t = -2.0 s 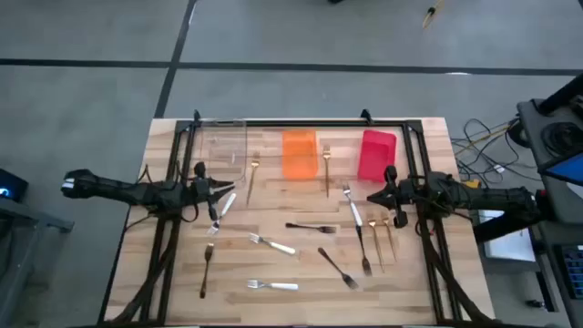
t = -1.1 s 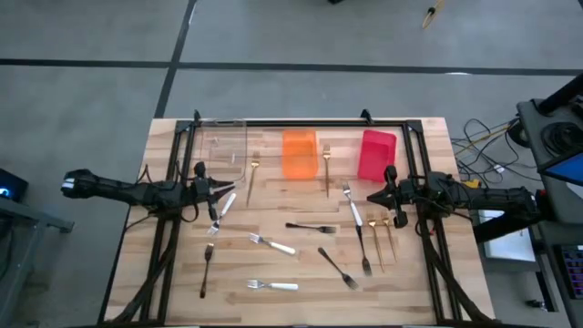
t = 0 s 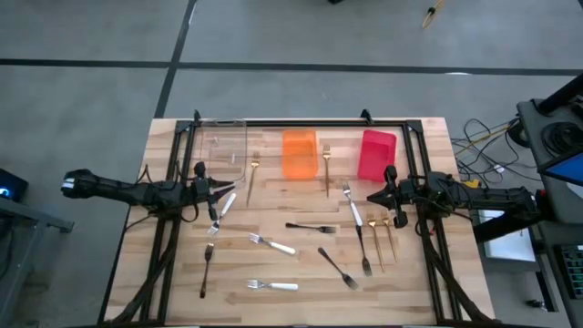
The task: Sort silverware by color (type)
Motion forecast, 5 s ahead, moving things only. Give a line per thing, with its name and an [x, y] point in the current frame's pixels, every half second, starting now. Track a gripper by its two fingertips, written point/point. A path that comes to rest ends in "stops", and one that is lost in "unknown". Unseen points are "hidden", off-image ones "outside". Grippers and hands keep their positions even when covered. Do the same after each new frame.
robot's left gripper: [234, 184]/[235, 186] [234, 184]/[235, 186] [234, 184]/[235, 186] [234, 183]/[235, 186] [234, 184]/[235, 186] [221, 174]/[221, 177] [229, 185]/[229, 188] [232, 182]/[233, 185] [230, 178]/[231, 181] [224, 164]/[226, 166] [226, 163]/[227, 166]
robot's right gripper: [364, 202]/[364, 201] [364, 202]/[364, 201] [364, 202]/[364, 201] [364, 202]/[364, 201] [364, 202]/[364, 201] [362, 182]/[362, 181] [351, 179]/[351, 178] [345, 187]/[345, 186] [342, 198]/[343, 198] [342, 196]/[342, 196] [335, 203]/[335, 203]

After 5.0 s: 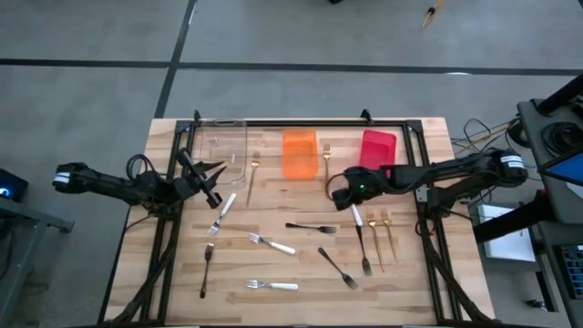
white-handled fork: [353, 205] [353, 205] [353, 205] [353, 205] [353, 205] [353, 205] [351, 206] [348, 207] [335, 192] [318, 173] [301, 154]
robot's right gripper: [335, 203]/[335, 203] [349, 205]/[350, 205] [345, 207]/[348, 205] [341, 204]/[352, 197] [343, 203]/[353, 196] [348, 206]/[358, 199] [346, 205]/[352, 202] [344, 206]/[346, 205] [333, 199]/[334, 199] [312, 173]/[313, 173] [300, 146]/[301, 146]

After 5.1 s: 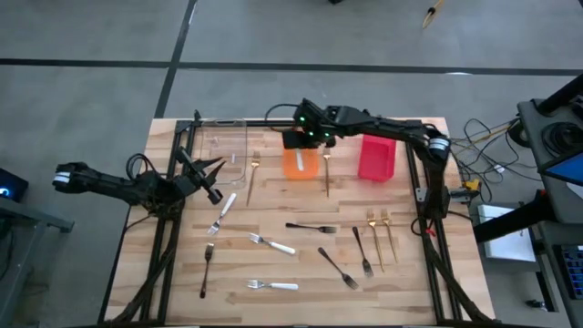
robot's right gripper: [296, 145]/[297, 145] [295, 140]/[296, 140] [301, 147]/[302, 147] [294, 145]/[295, 145] [299, 147]/[301, 147] [302, 149]/[303, 149] [303, 152]/[304, 152] stops

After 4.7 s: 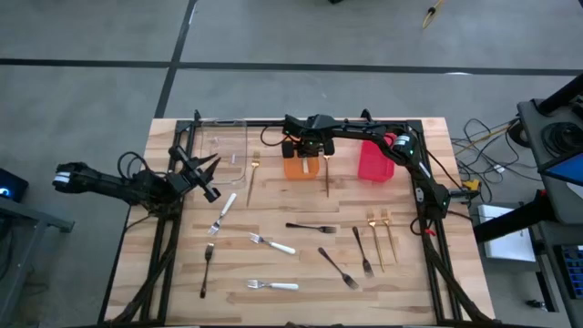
robot's left gripper: [219, 155]/[221, 157] [219, 155]/[221, 157] [219, 155]/[221, 157] [219, 155]/[221, 157] [219, 162]/[221, 164] [216, 166]/[216, 168] [240, 178]/[240, 180] [275, 187]/[276, 189] [276, 193]/[277, 195] [291, 202]/[292, 205] [303, 219]/[303, 221]
robot's right gripper: [303, 155]/[304, 155] [303, 155]/[304, 155] [301, 155]/[306, 155] [295, 151]/[301, 150] [295, 161]/[300, 157] [309, 177]/[312, 172] [324, 192]/[325, 186] [337, 186]/[338, 179] [342, 181]/[343, 174] [345, 181]/[345, 175] [348, 187]/[348, 180]

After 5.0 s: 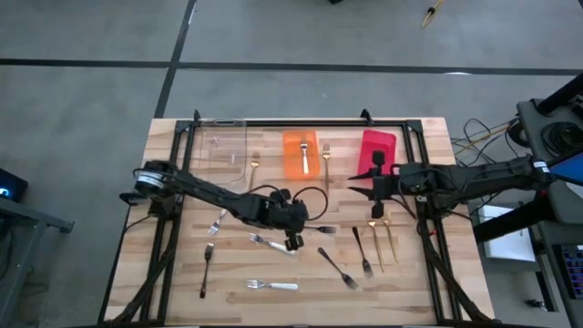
black fork: [311, 228] [311, 228] [311, 228] [311, 228] [311, 228] [311, 228] [311, 228] [310, 229] [308, 223] [297, 203] [273, 172]
robot's left gripper: [303, 219]/[303, 221] [310, 228]/[310, 230] [313, 225]/[315, 230] [316, 221]/[320, 232] [314, 220]/[317, 232] [311, 226]/[314, 237] [312, 230]/[313, 235] [312, 231]/[312, 231] [312, 224]/[312, 224] [311, 205]/[311, 205] [280, 169]/[280, 169]

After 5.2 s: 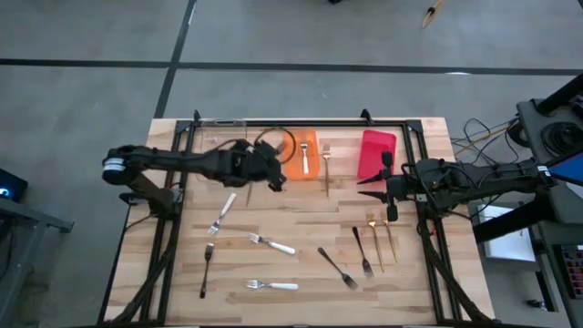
black fork: [261, 159] [248, 155] [235, 152] [228, 151] [225, 151] stops
robot's left gripper: [270, 157]/[270, 157] [254, 137]/[254, 137] [238, 140]/[238, 140] [229, 141]/[229, 141] [224, 142]/[224, 142] [220, 146]/[220, 146] [220, 145]/[220, 145] [221, 145]/[221, 145] [221, 146]/[221, 146] [222, 148]/[222, 148] [225, 150]/[225, 150]

